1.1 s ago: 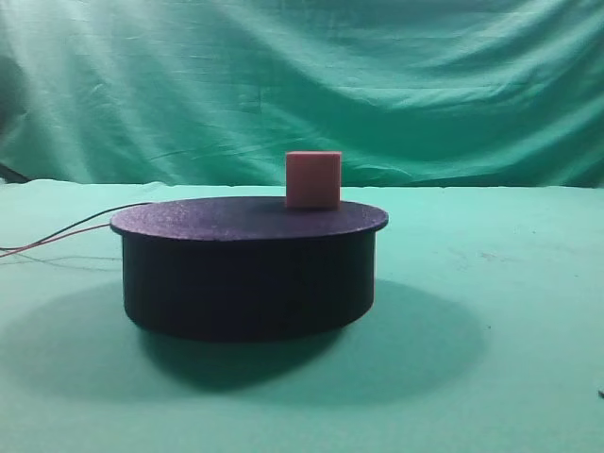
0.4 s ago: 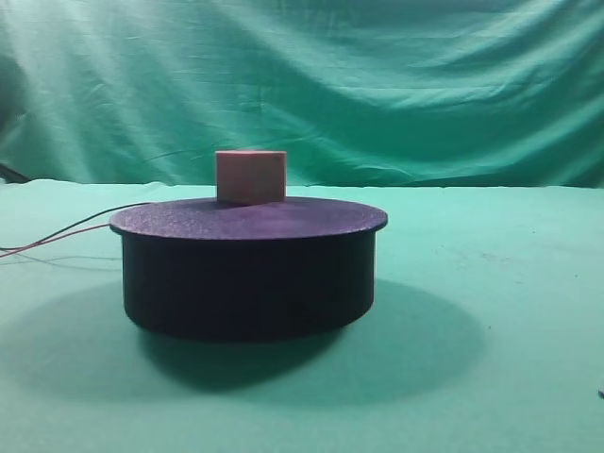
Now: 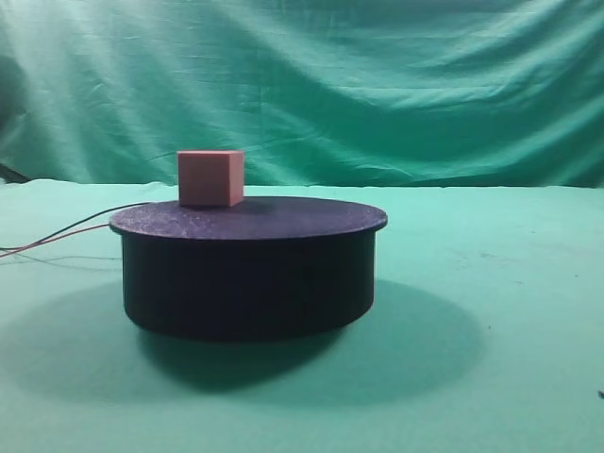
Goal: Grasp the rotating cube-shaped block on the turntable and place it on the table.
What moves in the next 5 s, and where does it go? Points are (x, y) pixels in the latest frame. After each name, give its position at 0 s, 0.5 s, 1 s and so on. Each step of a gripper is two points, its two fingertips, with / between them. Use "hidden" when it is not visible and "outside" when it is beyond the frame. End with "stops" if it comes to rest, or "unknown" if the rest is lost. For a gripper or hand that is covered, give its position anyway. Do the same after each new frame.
pink cube block: (210, 178) (177, 182) (201, 186) (238, 190) (279, 192) (328, 188) (338, 178) (441, 127) (519, 236) (532, 277) (532, 277)
black robot gripper: outside outside outside outside (364, 71)/(396, 88) (319, 79)/(408, 118) (320, 180)/(392, 198) (434, 145)/(491, 153) (491, 233)/(572, 231) outside outside

